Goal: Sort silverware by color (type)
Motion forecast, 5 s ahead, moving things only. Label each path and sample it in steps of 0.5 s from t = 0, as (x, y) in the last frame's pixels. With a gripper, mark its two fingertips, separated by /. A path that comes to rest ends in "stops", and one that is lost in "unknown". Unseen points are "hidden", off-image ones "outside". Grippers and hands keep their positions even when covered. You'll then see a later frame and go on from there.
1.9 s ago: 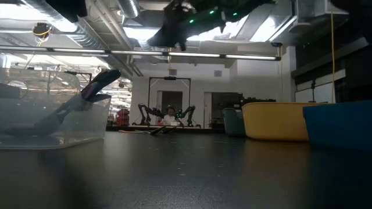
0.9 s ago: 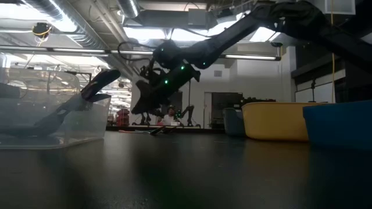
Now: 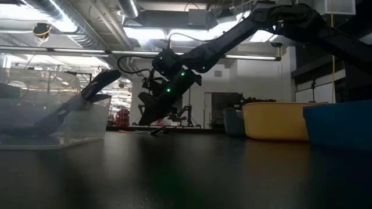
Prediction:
robot's left gripper: outside outside (71, 2)/outside (108, 28)/(113, 26) (139, 44)/(140, 42) (142, 80)/(141, 80) (144, 103)/(144, 104) (148, 108)/(148, 108) (145, 125)/(144, 126) (143, 133)/(143, 134) (143, 135)/(143, 135)
robot's right gripper: (139, 119)/(141, 119) (139, 120)/(142, 120) (139, 110)/(141, 110) (154, 74)/(156, 75) (193, 37)/(194, 39) (229, 51)/(230, 52) (214, 61)/(215, 62) (206, 54)/(207, 55) (205, 52)/(206, 54) (205, 52)/(206, 54) (210, 57)/(211, 58)

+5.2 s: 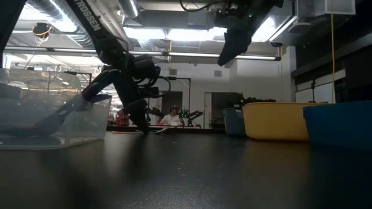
copper-colored utensil: (140, 132) (159, 121) (177, 110) (216, 73) (233, 38) (255, 49) (280, 71) hidden hidden hidden hidden
robot's left gripper: (144, 136)/(144, 136) (155, 131)/(155, 131) (182, 110)/(182, 109) (216, 78)/(216, 78) (236, 30)/(236, 30) (252, 16)/(252, 16) (285, 57)/(285, 57) (281, 94)/(282, 94) (280, 94)/(282, 94) (278, 91)/(284, 89) (252, 73)/(256, 70)
robot's right gripper: (217, 61)/(217, 62) (218, 58)/(218, 59) (222, 59)/(222, 60) (238, 36)/(238, 38) (246, 15)/(246, 17) outside outside outside outside stops

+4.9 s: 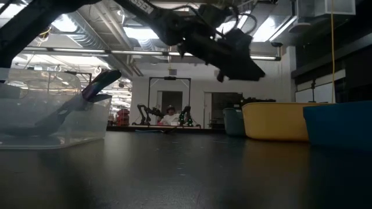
iridescent blue utensil: (156, 131) (156, 131) (156, 131) (156, 131) (156, 131) (156, 131) (156, 131) (156, 131) (155, 131) (154, 131) (160, 118)
robot's left gripper: (259, 77)/(264, 74) (220, 77)/(223, 75) (192, 93)/(194, 92) (176, 102)/(177, 102) (160, 119)/(160, 120) (161, 123)/(160, 124) (160, 123)/(160, 124) (159, 132)/(158, 133) (159, 133)/(159, 134) (159, 133)/(159, 133) (167, 118)/(167, 118)
robot's right gripper: outside outside outside (242, 10)/(241, 13) stops

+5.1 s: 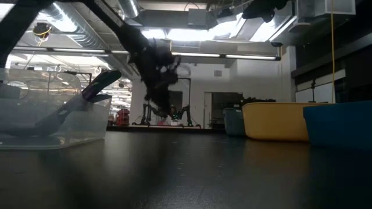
iridescent blue utensil: (163, 114) (156, 53) (100, 24) (70, 21) (30, 25) (7, 28) hidden hidden hidden hidden hidden
robot's left gripper: (169, 113)/(169, 113) (163, 55)/(163, 55) (113, 29)/(113, 29) (79, 25)/(79, 25) (31, 32)/(31, 32) outside outside outside outside outside outside
robot's right gripper: (242, 11)/(241, 14) outside (284, 14)/(281, 19) (308, 20)/(303, 25) (305, 27)/(300, 31) (299, 32)/(294, 37) (295, 46)/(291, 50) (292, 48)/(288, 52) stops

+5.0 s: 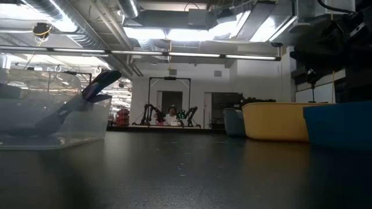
robot's left gripper: outside (164, 26)/(164, 26) (223, 18)/(223, 18) outside outside outside (96, 13)/(96, 13) (94, 43)/(94, 43) (100, 55)/(100, 55) (98, 52)/(98, 52) (92, 47)/(92, 47)
robot's right gripper: (291, 50)/(288, 54) (291, 50)/(288, 54) (291, 50)/(288, 54) (291, 50)/(288, 54) (287, 64)/(285, 67) stops

